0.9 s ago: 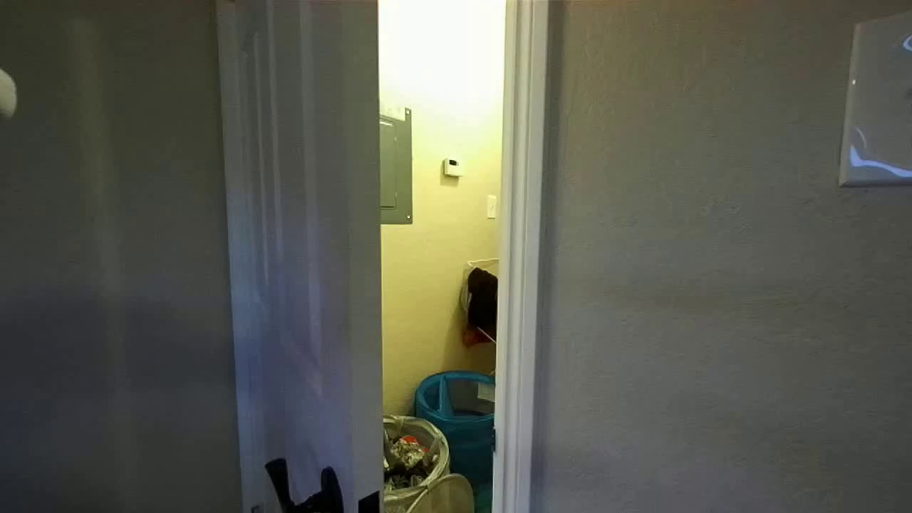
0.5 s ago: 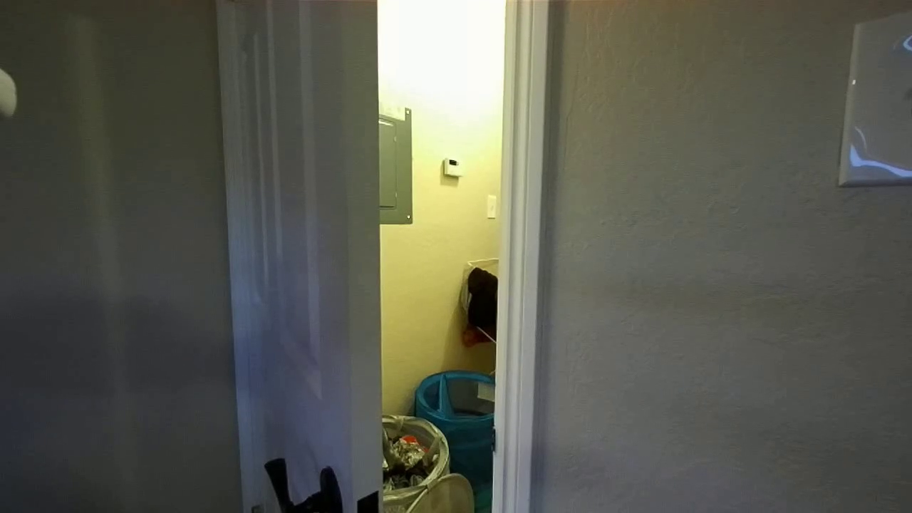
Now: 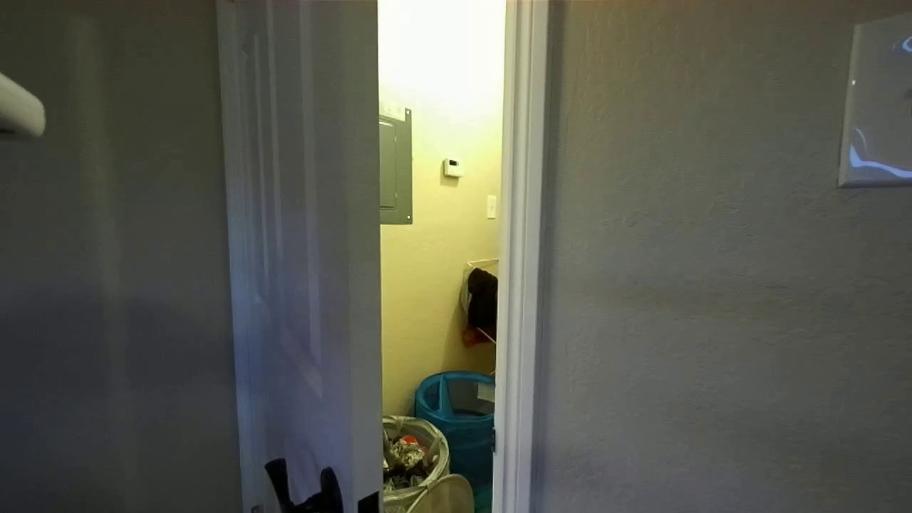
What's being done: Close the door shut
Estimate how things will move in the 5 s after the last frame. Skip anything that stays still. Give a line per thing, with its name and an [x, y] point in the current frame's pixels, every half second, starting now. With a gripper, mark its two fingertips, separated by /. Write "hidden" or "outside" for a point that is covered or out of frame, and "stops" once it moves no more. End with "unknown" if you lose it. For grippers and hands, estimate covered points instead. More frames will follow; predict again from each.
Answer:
white panel door: [314, 254] [314, 254] [314, 254] [314, 254] [314, 254] [314, 254] [315, 254] [327, 254] [343, 254] [357, 254] [366, 254]
black robot gripper: outside outside [134, 430]/[131, 420] [140, 431]/[137, 421] [206, 417]/[203, 408] [272, 375]/[269, 368] [316, 352]/[312, 346] [344, 341]/[339, 336] [372, 331]/[368, 326] [397, 321]/[394, 317] [417, 313]/[414, 309]

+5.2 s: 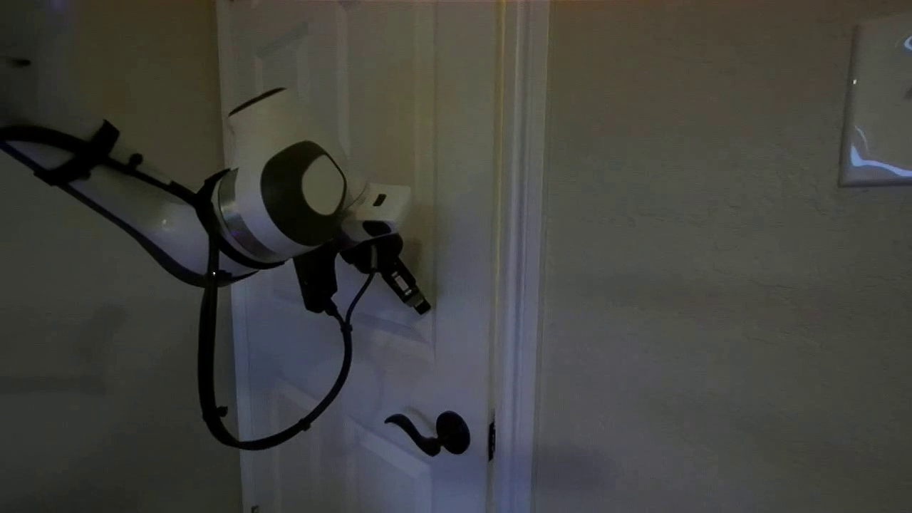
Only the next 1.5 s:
black robot gripper: [425, 309]/[422, 306] [426, 313]/[423, 309] [386, 341]/[384, 337] [332, 376]/[331, 370]

